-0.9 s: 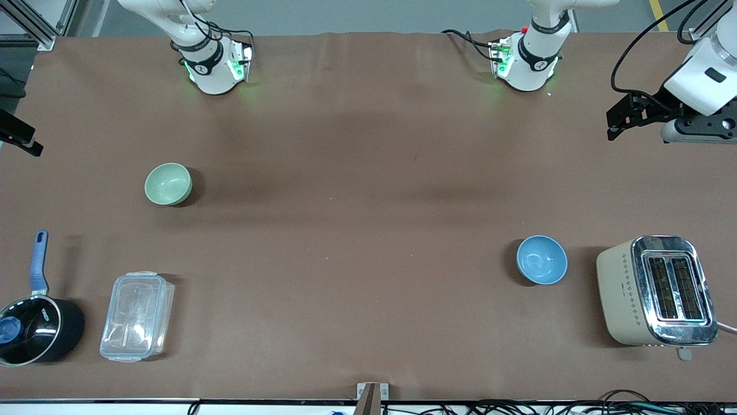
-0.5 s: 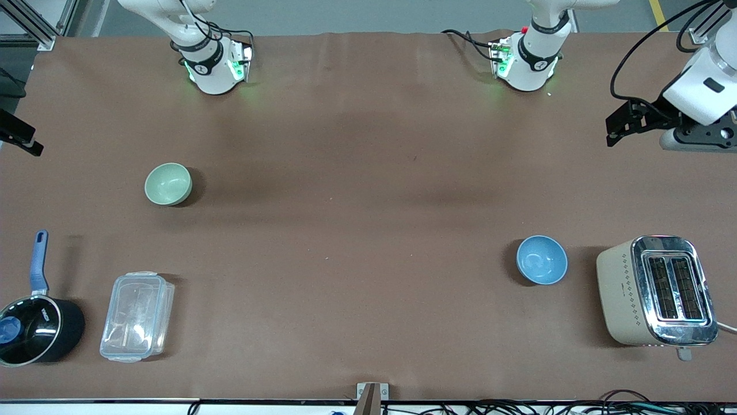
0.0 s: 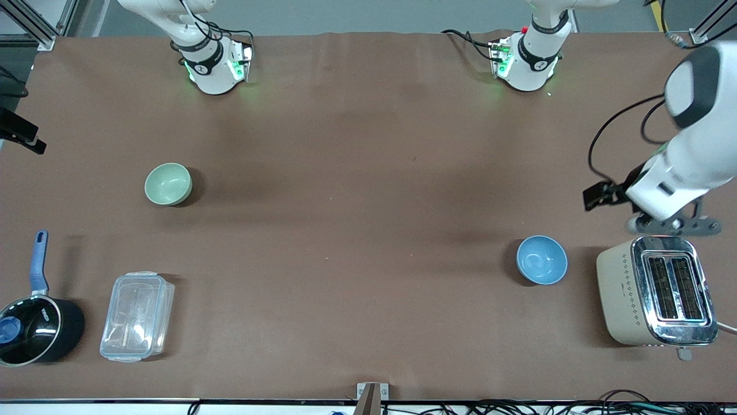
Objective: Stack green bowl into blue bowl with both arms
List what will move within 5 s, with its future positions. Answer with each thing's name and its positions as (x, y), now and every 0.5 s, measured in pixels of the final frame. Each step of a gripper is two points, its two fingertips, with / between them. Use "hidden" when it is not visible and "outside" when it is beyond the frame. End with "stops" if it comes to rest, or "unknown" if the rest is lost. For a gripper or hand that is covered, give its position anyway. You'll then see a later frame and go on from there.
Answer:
green bowl: (168, 184) (168, 184) (168, 184) (168, 184) (168, 184) (168, 184) (168, 184) (171, 186) (175, 187) (176, 189) (202, 200)
blue bowl: (541, 259) (541, 259) (541, 259) (541, 259) (516, 260) (444, 248) (367, 220) (363, 221) (358, 223) stops
robot's left gripper: (589, 206)/(633, 208) (562, 247)/(598, 248) (554, 259)/(583, 260) (553, 263)/(568, 263) (539, 265)/(541, 265) (463, 249)/(465, 249) (388, 220)/(390, 219) (373, 219)/(375, 219) (368, 233)/(385, 230) (432, 263)/(463, 250) (523, 248)/(562, 236)
robot's right gripper: outside/(42, 150) outside/(46, 153) (11, 159)/(57, 160) (64, 189)/(101, 191) (103, 193)/(134, 195) (117, 194)/(146, 196) (127, 195)/(154, 195) (137, 188)/(159, 188) (155, 187)/(157, 187) (162, 190)/(163, 190) (183, 199)/(185, 199)

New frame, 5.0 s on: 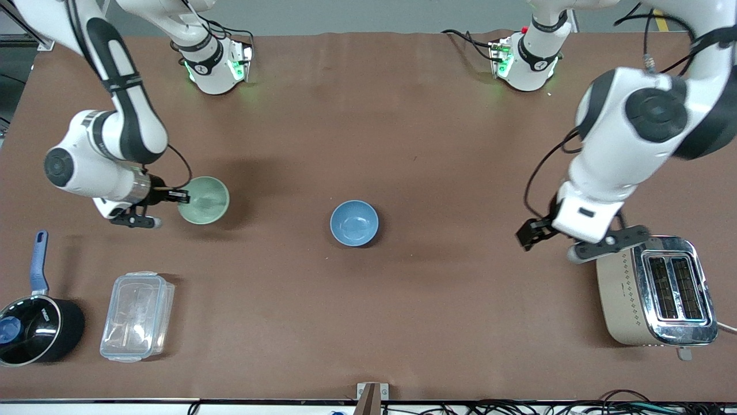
green bowl: (203, 201) (282, 205) (309, 210) (337, 214) (348, 217) (351, 220) stops
robot's left gripper: (525, 247)/(565, 236) (599, 202)/(648, 198) (617, 153)/(666, 153) (615, 139)/(663, 140) (615, 143)/(663, 143) (616, 146)/(665, 147) (616, 147)/(665, 148) (616, 147)/(665, 148) (618, 147)/(666, 148) (622, 145)/(671, 145) (623, 145)/(673, 145)
robot's right gripper: (185, 199)/(187, 199) (265, 199)/(267, 200) (312, 203)/(314, 204) (323, 208)/(325, 209) (329, 211)/(331, 211) (331, 214)/(332, 214) (329, 215)/(335, 217) (308, 208)/(335, 218) (215, 194)/(249, 202) (91, 190)/(130, 194) (3, 165)/(47, 171)

